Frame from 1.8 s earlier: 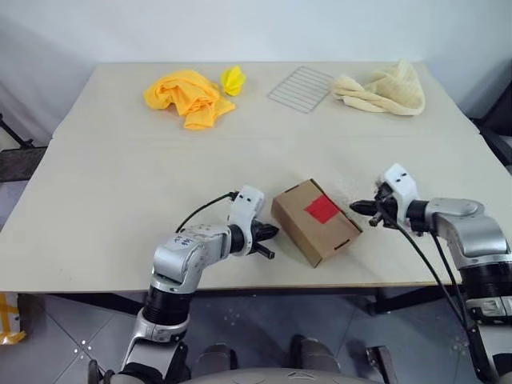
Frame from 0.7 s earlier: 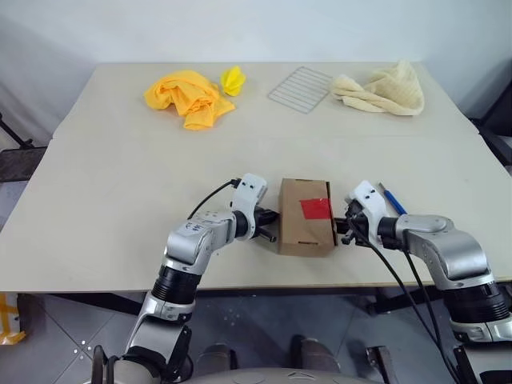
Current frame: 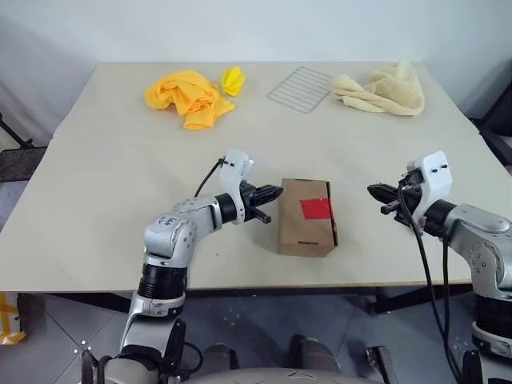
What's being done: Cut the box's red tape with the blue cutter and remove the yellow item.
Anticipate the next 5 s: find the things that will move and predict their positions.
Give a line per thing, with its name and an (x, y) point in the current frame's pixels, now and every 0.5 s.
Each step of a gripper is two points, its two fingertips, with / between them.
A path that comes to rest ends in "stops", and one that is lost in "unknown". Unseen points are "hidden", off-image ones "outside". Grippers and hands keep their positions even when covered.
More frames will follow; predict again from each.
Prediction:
cardboard box with red tape: (307, 218) (307, 218) (307, 218) (309, 219) (311, 221) (311, 220) (310, 220) (308, 221) (311, 219) (317, 214) (319, 207)
left gripper: (283, 190)/(282, 188) (298, 199)/(298, 197) (306, 204)/(306, 202) (304, 206)/(303, 203) (302, 207)/(301, 205) (300, 207)/(299, 205) (297, 207)/(297, 205) (295, 208)/(294, 205) (296, 208)/(295, 206) (295, 205)/(295, 203) (288, 213)/(287, 211)
right gripper: (367, 189)/(368, 187) (339, 207)/(357, 197) (330, 223)/(357, 207) (341, 230)/(368, 213) (347, 245)/(372, 226) (339, 239)/(353, 227) (325, 219)/(326, 218) (316, 222)/(317, 220) (322, 226)/(323, 224) (330, 216)/(331, 214) (328, 202)/(329, 200)

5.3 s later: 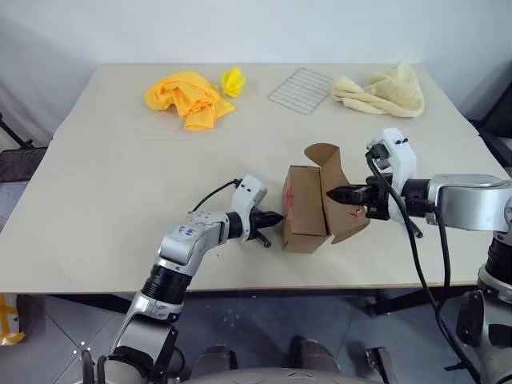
cardboard box with red tape: (319, 203) (318, 207) (320, 211) (323, 212) (323, 214) (320, 216) (325, 215) (331, 217) (327, 221) (321, 225) (315, 228)
left gripper: (284, 218)/(283, 216) (267, 192)/(266, 190) (323, 187)/(321, 184) (310, 206)/(309, 204) (311, 184)/(310, 182) (324, 175)/(323, 172) (313, 208)/(312, 205) (294, 216)/(293, 213) (283, 218)/(282, 216) (271, 222)/(270, 220) (261, 231)/(260, 228)
right gripper: (326, 194)/(327, 192) (332, 201)/(333, 198) (329, 204)/(330, 202) (334, 204)/(335, 202) (335, 202)/(336, 200) (331, 201)/(331, 199) (340, 199)/(341, 197) (357, 201)/(358, 199) (361, 210)/(362, 208) (357, 220)/(358, 218) (347, 231)/(348, 228)

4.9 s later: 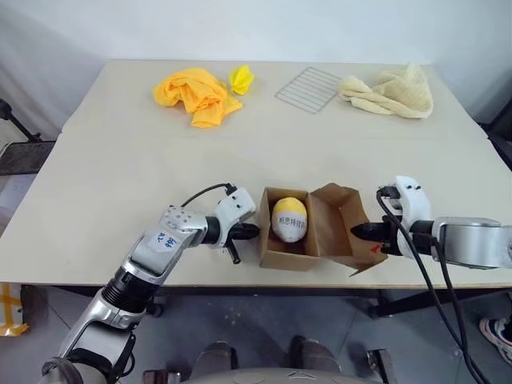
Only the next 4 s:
cardboard box with red tape: (315, 229) (312, 225) (318, 210) (320, 212) (322, 212) (323, 221) (320, 221) (317, 221) (315, 222)
yellow and white plush capsule: (290, 219) (290, 214) (287, 212) (285, 214) (286, 214) (286, 216) (245, 200) (204, 183) (168, 173)
left gripper: (261, 231)/(260, 229) (263, 228)/(262, 226) (261, 226)/(260, 223) (262, 220)/(246, 197) (298, 211)/(286, 176) (288, 239)/(288, 201) (251, 214)/(240, 187) (213, 189)/(193, 173) (180, 172)/(151, 164)
right gripper: (350, 231)/(351, 229) (335, 228)/(336, 226) (338, 200)/(364, 180) (374, 194)/(401, 161) (386, 238)/(409, 198) (378, 258)/(406, 218) (382, 240)/(406, 202) (386, 223)/(405, 186) (386, 205)/(399, 166)

